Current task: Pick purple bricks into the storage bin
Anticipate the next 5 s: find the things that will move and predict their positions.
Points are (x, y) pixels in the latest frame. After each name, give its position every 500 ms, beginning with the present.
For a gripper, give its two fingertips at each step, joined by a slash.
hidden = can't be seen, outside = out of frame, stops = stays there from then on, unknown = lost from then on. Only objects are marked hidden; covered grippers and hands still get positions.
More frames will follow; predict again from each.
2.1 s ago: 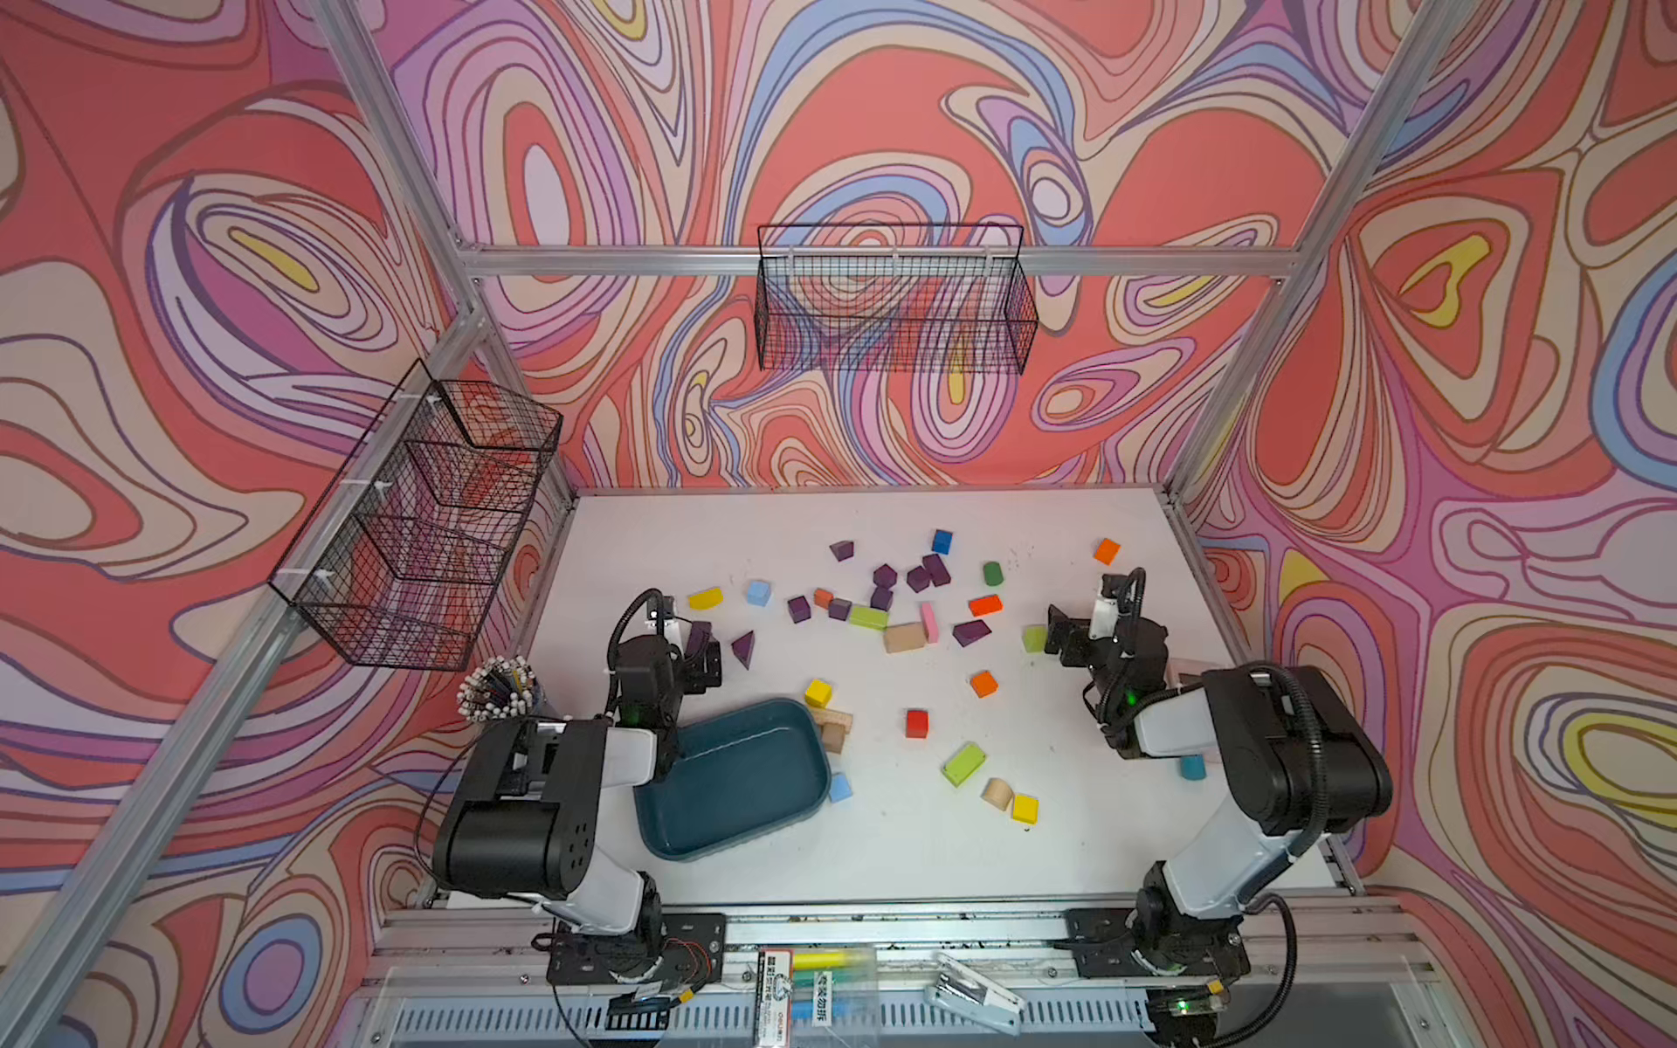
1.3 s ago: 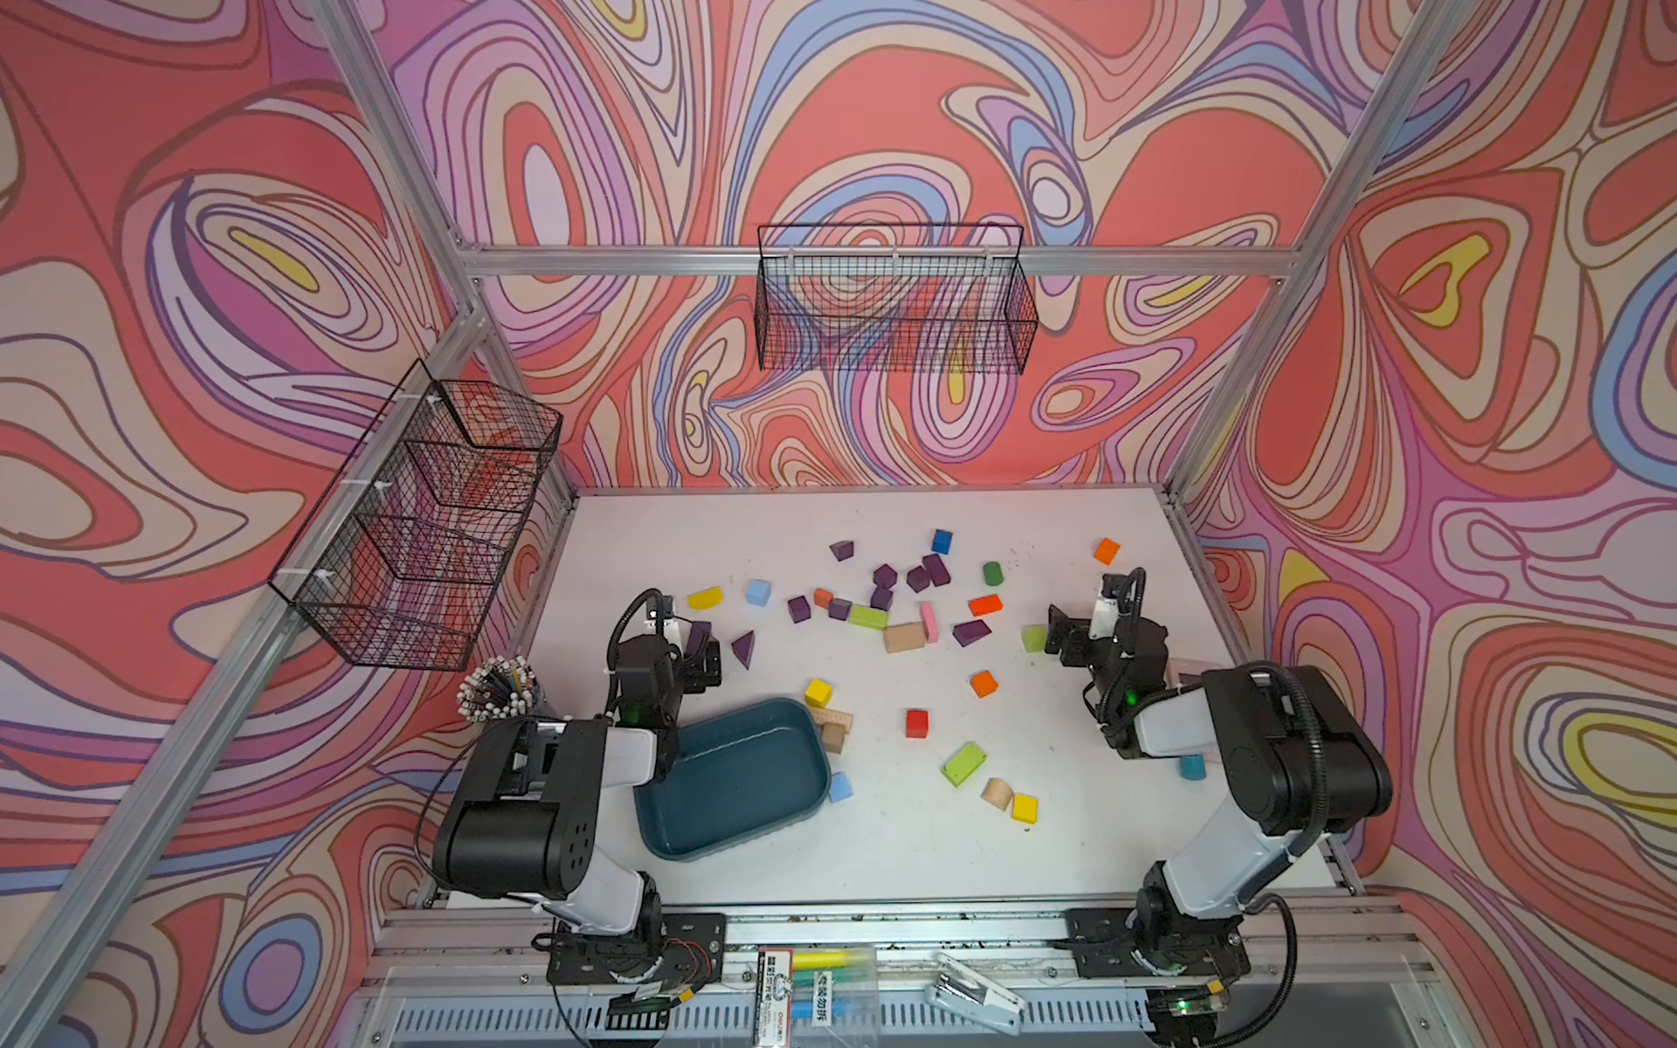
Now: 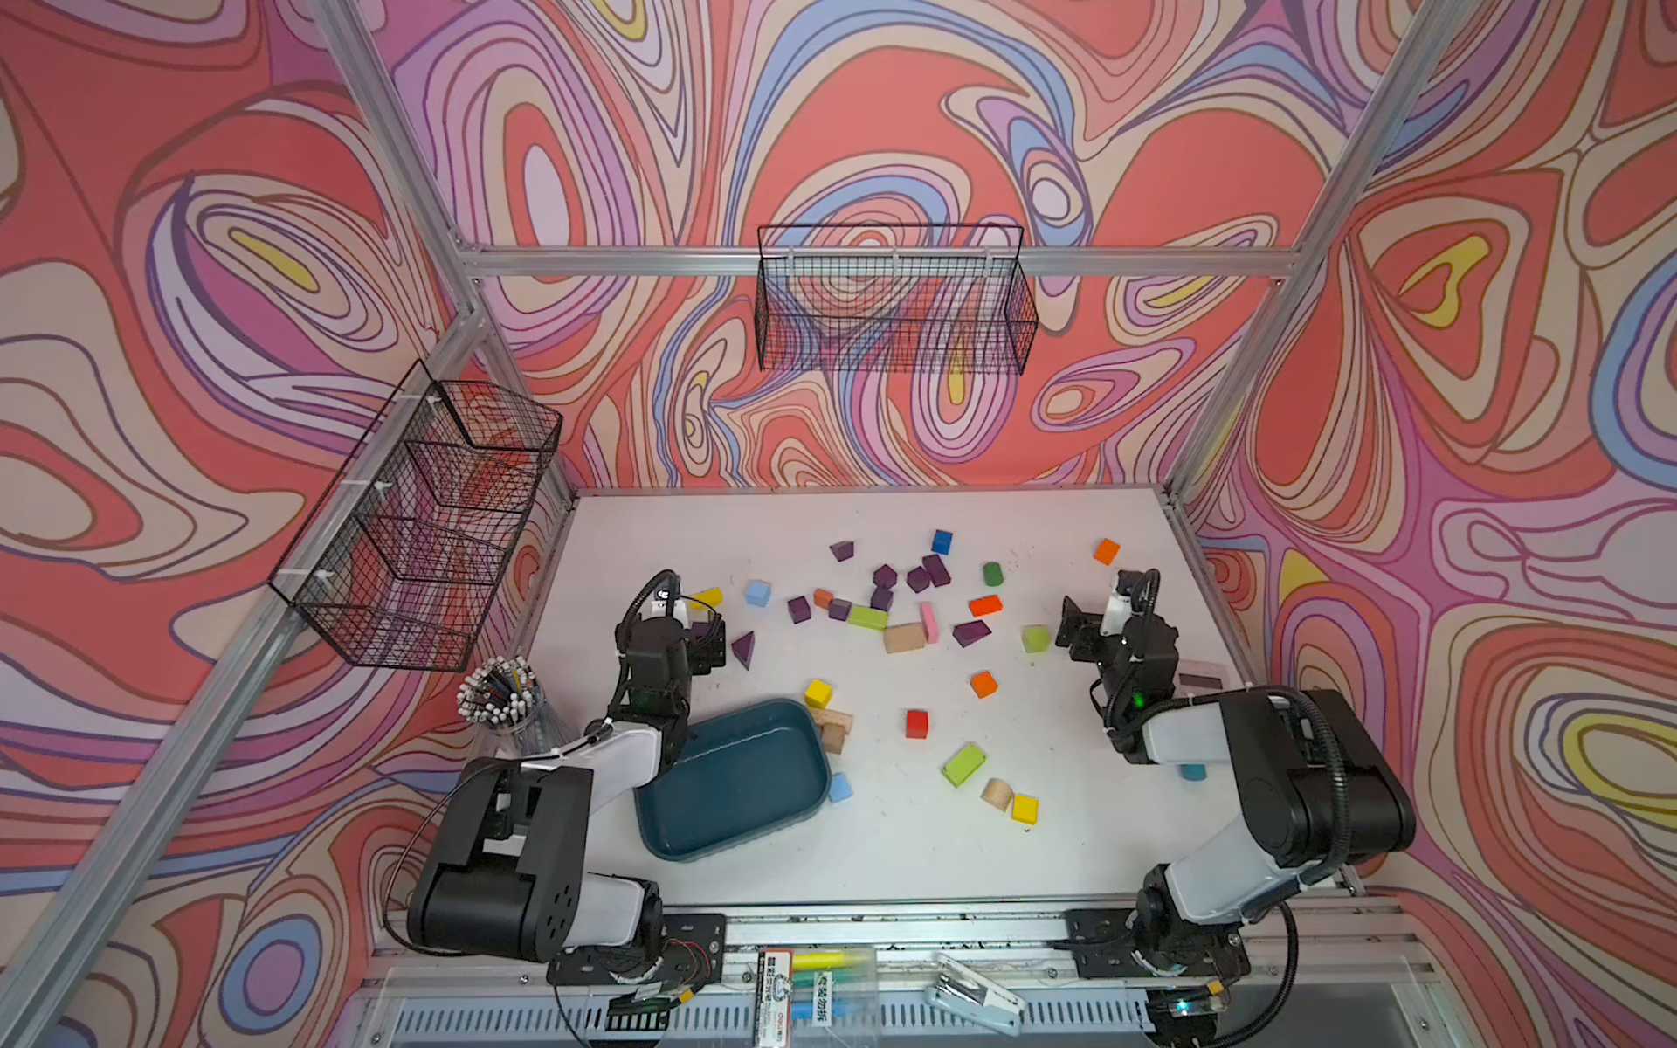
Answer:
robot's left gripper: (644, 617)/(709, 616) (643, 578)/(713, 573) (666, 571)/(730, 566) (673, 617)/(736, 617) (668, 627)/(720, 624) (672, 637)/(717, 635) (675, 633)/(715, 633) (683, 645)/(716, 645) (692, 640)/(708, 640) (684, 627)/(701, 627) (680, 621)/(698, 620)
robot's right gripper: (1064, 602)/(1122, 607) (1089, 551)/(1150, 567) (997, 514)/(1054, 534) (917, 548)/(971, 555) (885, 568)/(931, 562) (863, 568)/(904, 554) (844, 585)/(881, 569) (825, 583)/(860, 567) stops

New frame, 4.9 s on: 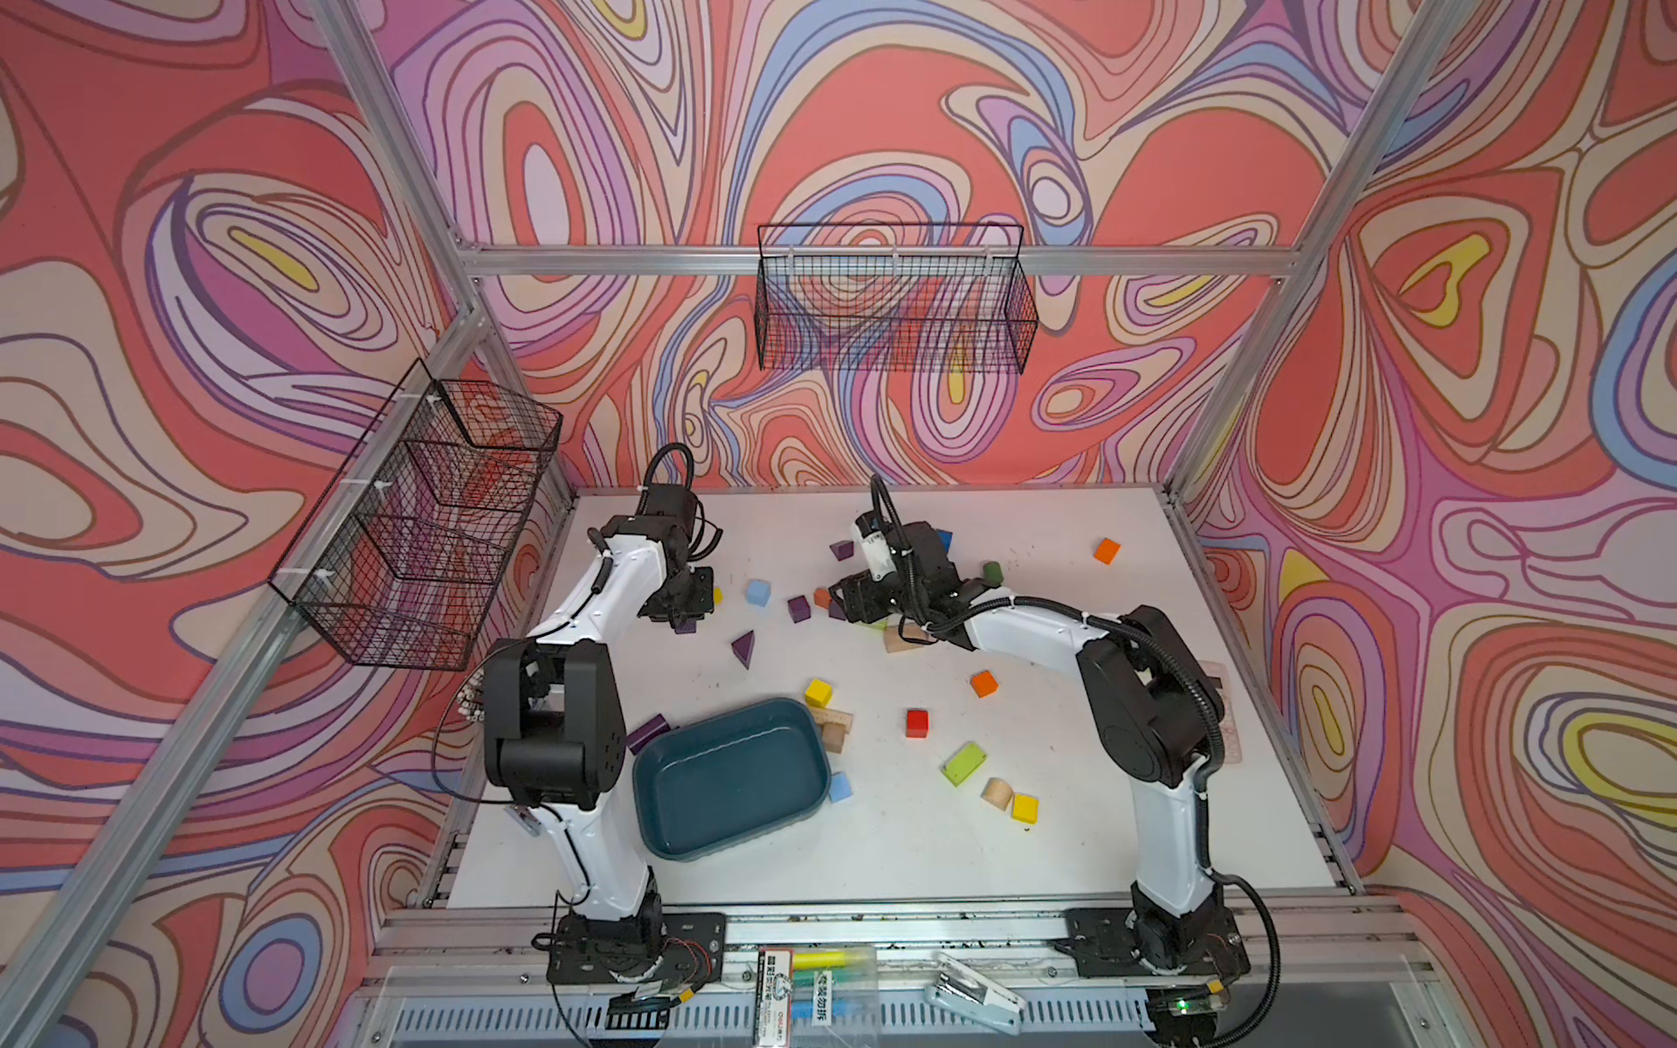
purple rectangular brick: (684, 618) (689, 673) (694, 736) (705, 757) hidden hidden hidden (734, 765) stops
robot's left gripper: (679, 613)/(697, 612) (699, 656)/(718, 656) (709, 719)/(728, 719) (721, 746)/(740, 745) (726, 761)/(745, 760) (710, 750)/(751, 747) (705, 702)/(755, 697) (717, 660)/(770, 664) (734, 644)/(781, 658) (705, 642)/(750, 651) (714, 640)/(757, 645)
robot's right gripper: (830, 592)/(865, 578) (833, 590)/(870, 576) (833, 611)/(867, 593) (827, 618)/(857, 596) (834, 618)/(866, 595) (839, 612)/(872, 590) (851, 611)/(887, 593) (854, 603)/(891, 587) (863, 613)/(901, 596) (852, 619)/(887, 598) (849, 624)/(882, 601)

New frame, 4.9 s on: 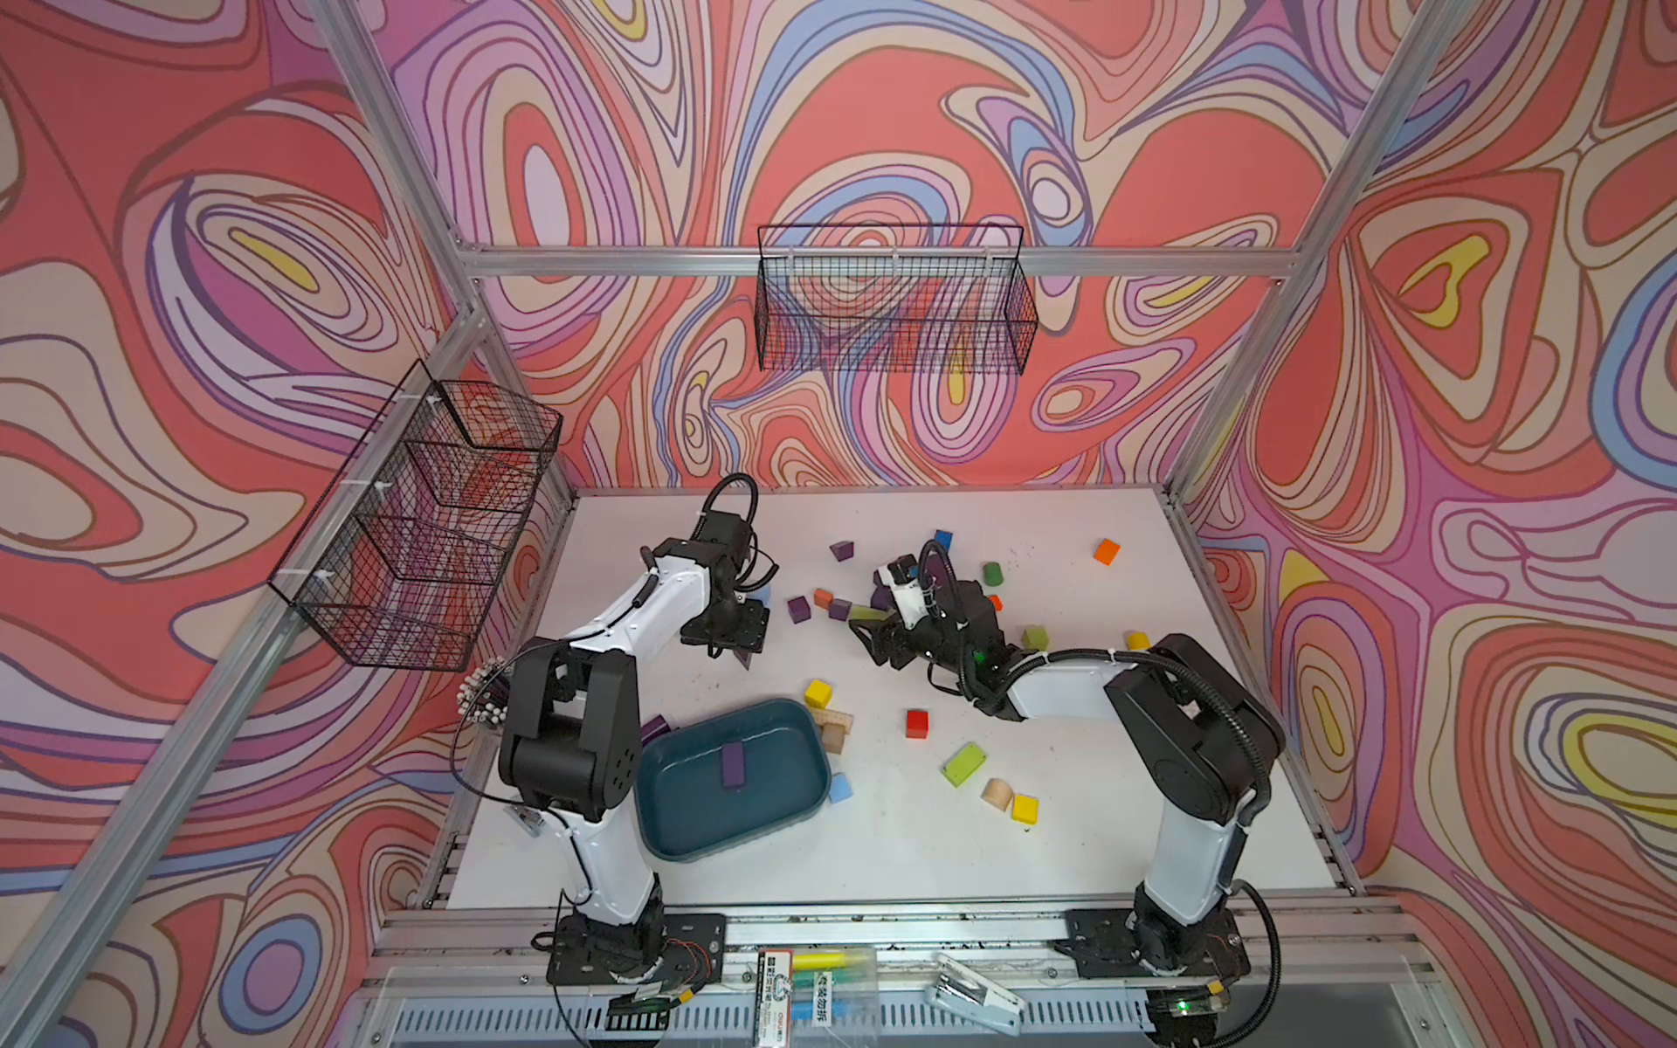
purple triangular brick: (742, 647) (742, 647) (742, 647) (742, 647) (742, 647) hidden hidden hidden hidden (772, 777) (773, 778)
robot's left gripper: (713, 639)/(757, 644) (720, 642)/(761, 647) (727, 643)/(759, 647) (733, 642)/(756, 644) (737, 647)/(752, 648) (733, 641)/(750, 642) (730, 650)/(748, 650) (751, 695)/(770, 697) (757, 755)/(777, 757) (763, 772)/(783, 773) (765, 774)/(784, 776)
robot's right gripper: (849, 624)/(883, 601) (849, 623)/(882, 601) (850, 621)/(882, 599) (851, 620)/(883, 598) (851, 619)/(884, 598) (851, 618)/(885, 597) (858, 613)/(892, 594) (866, 606)/(901, 591) (872, 600)/(909, 588) stops

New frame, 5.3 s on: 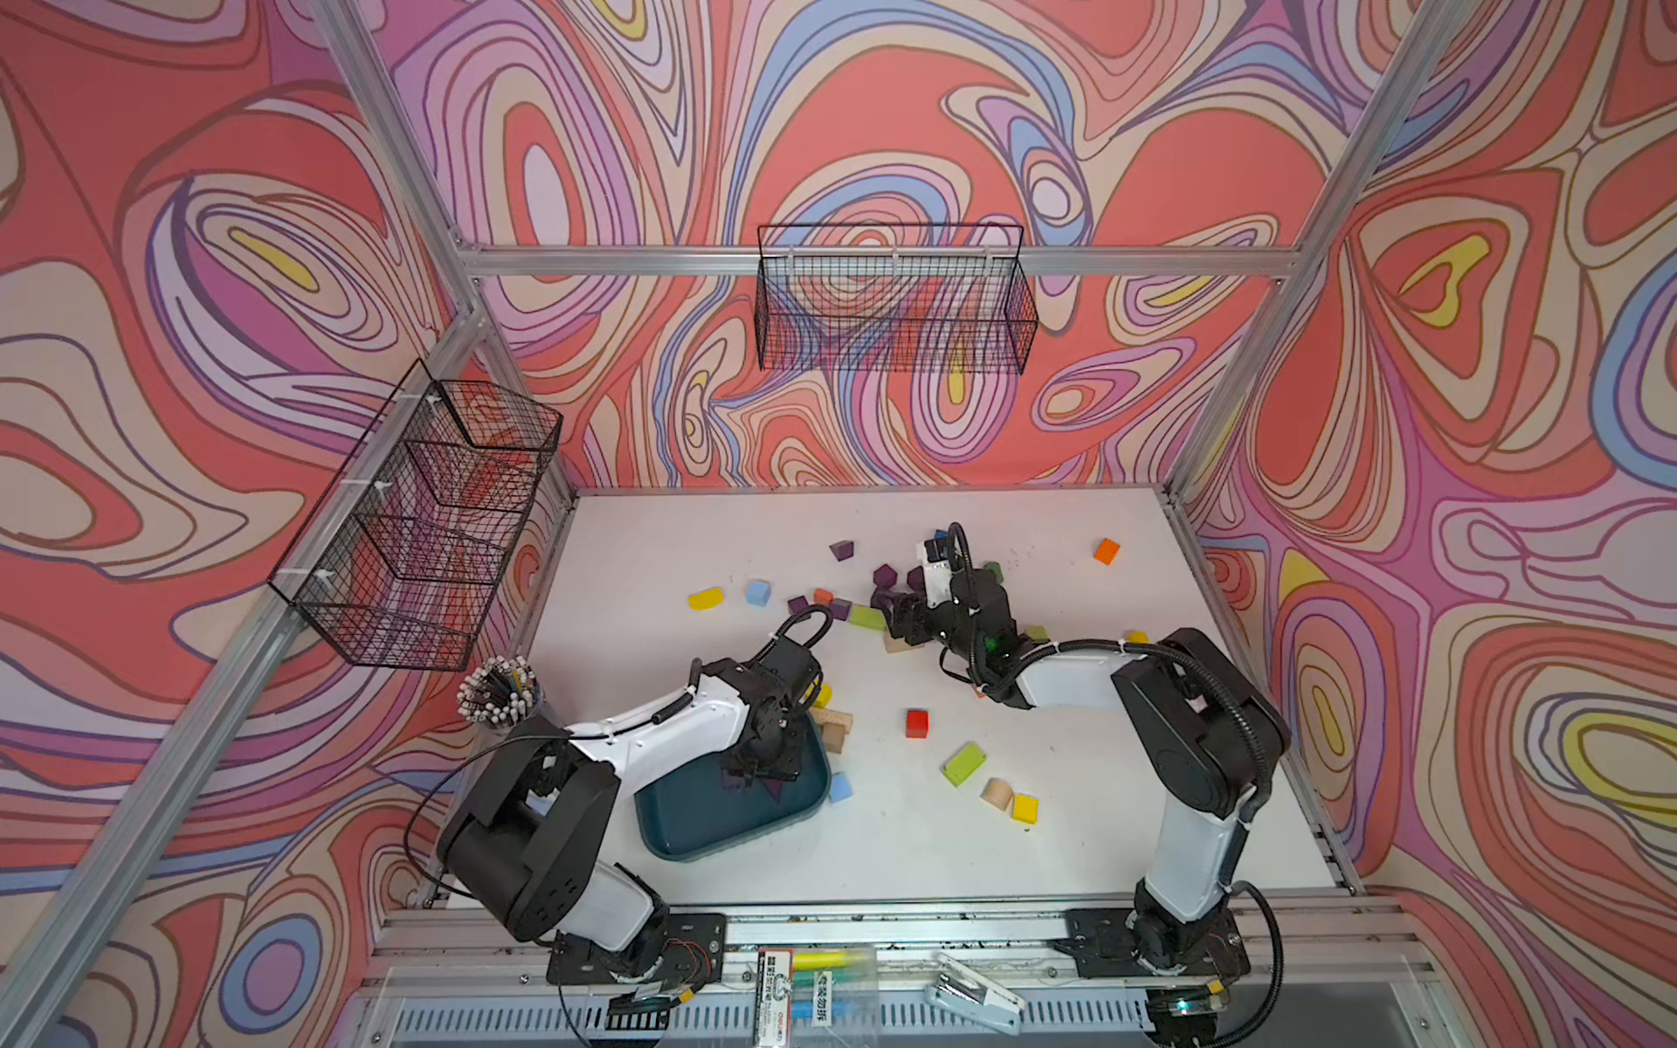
purple triangular brick: (773, 778) (773, 778) (773, 778) (773, 778) (773, 778) (773, 778) (771, 776) (765, 743) (743, 696) (722, 671) (725, 662)
teal storage bin: (731, 778) (731, 778) (731, 778) (731, 778) (731, 778) (731, 778) (729, 776) (726, 745) (715, 686) (706, 645) (713, 630)
robot's left gripper: (758, 768)/(788, 771) (750, 736)/(794, 740) (741, 685)/(788, 695) (761, 713)/(798, 714) (794, 723)/(829, 716) (805, 734)/(834, 725) (814, 737)/(820, 735) (811, 708)/(814, 707) (792, 644)/(796, 644) (796, 620)/(799, 620) (801, 615)/(804, 615)

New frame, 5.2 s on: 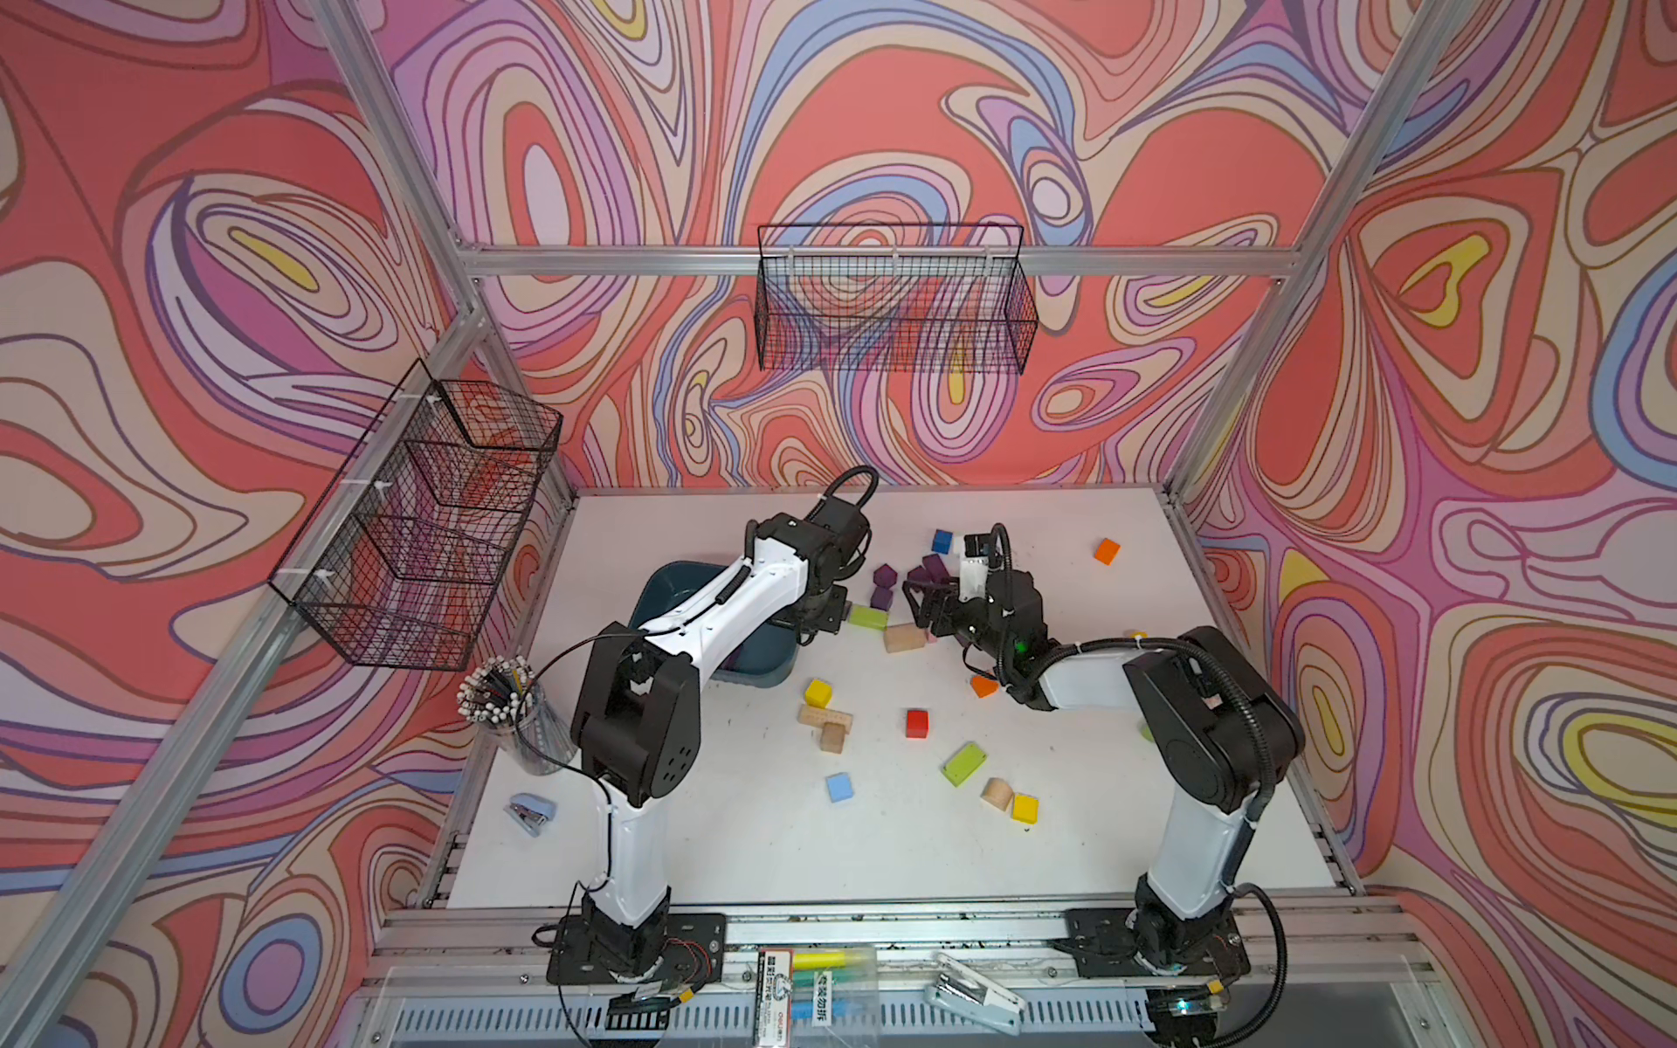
robot's left gripper: (801, 622)/(805, 623) (799, 638)/(802, 639) (794, 646)/(798, 647) (793, 648)/(797, 649) (785, 645)/(802, 650) (761, 619)/(803, 627) (712, 673)/(767, 673) (684, 694)/(738, 700) (664, 717)/(718, 712) (641, 745)/(699, 721) (628, 753)/(678, 721)

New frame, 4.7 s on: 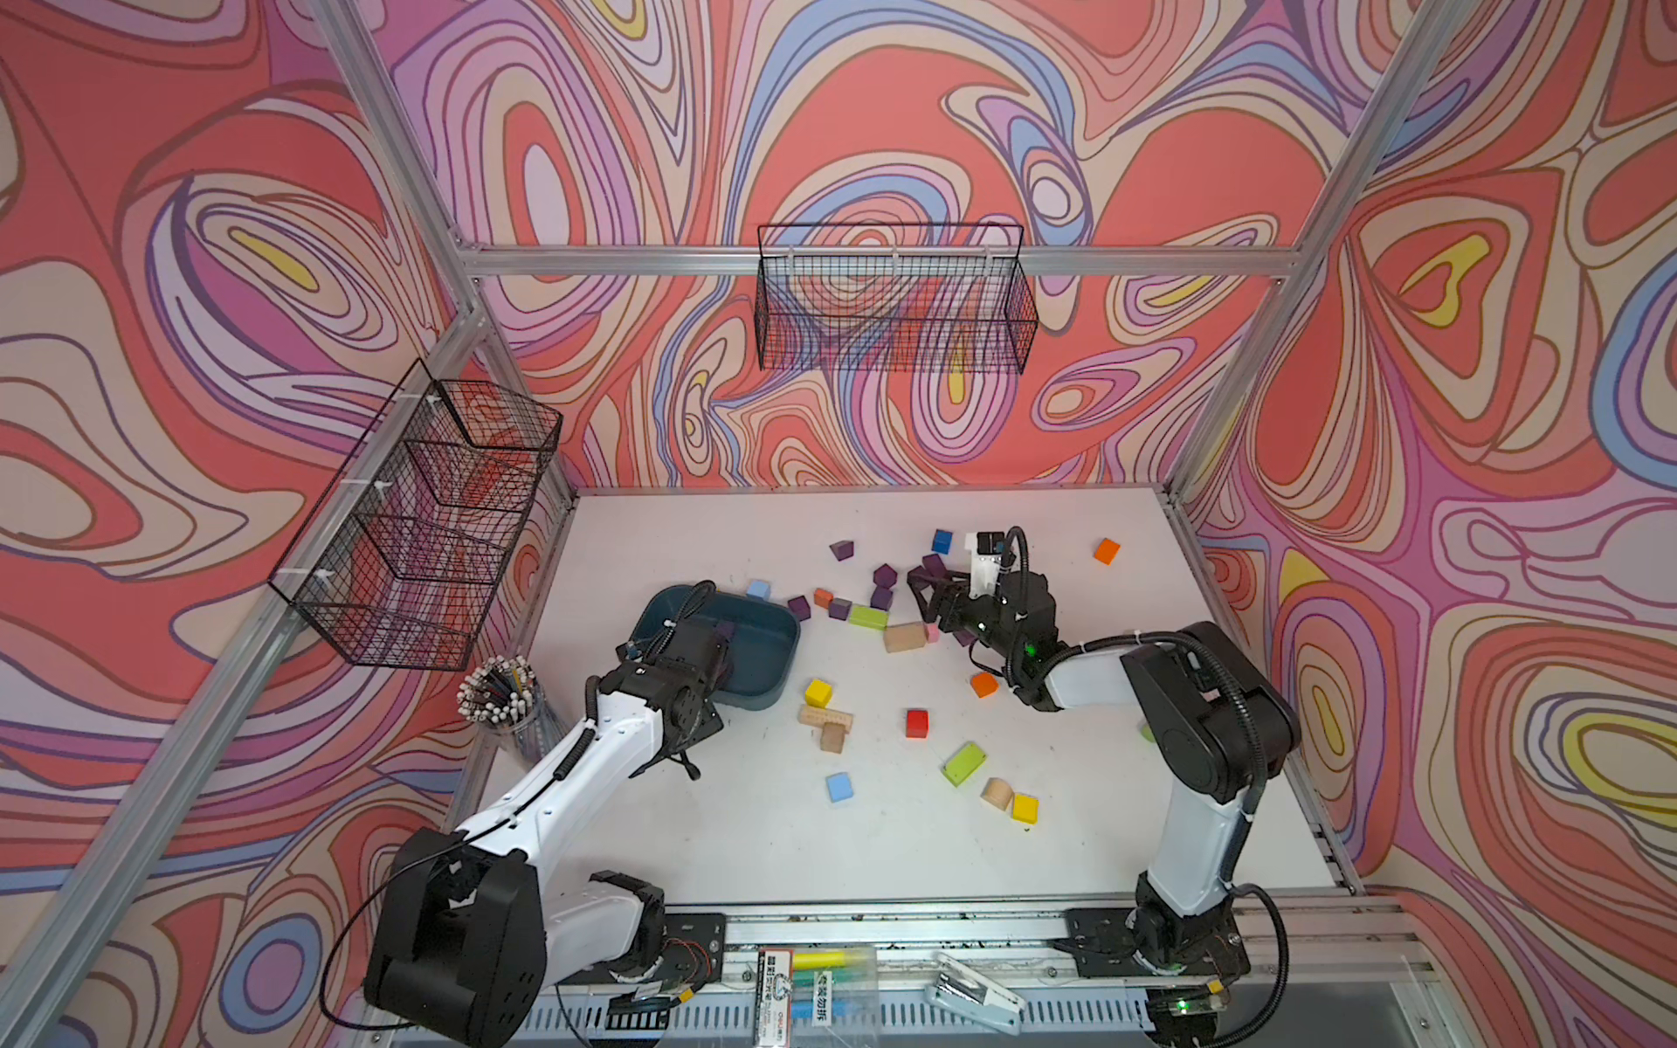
long purple brick: hidden hidden hidden hidden hidden hidden hidden hidden (652, 745) (666, 761) (676, 778)
robot's left gripper: (635, 750)/(690, 722) (626, 741)/(675, 708) (627, 747)/(673, 716) (628, 746)/(670, 714) (633, 739)/(665, 714) (636, 739)/(668, 713) (634, 751)/(667, 725) (634, 741)/(668, 714) (641, 724)/(675, 698) (658, 681)/(694, 659) (699, 652)/(734, 637)
robot's right gripper: (910, 579)/(942, 576) (911, 576)/(942, 573) (910, 577)/(941, 573) (909, 579)/(940, 575) (909, 580)/(940, 576) (909, 580)/(940, 576) (908, 582)/(939, 578) (907, 580)/(938, 576) (907, 580)/(938, 576) (899, 580)/(929, 575) (774, 667)/(809, 644)

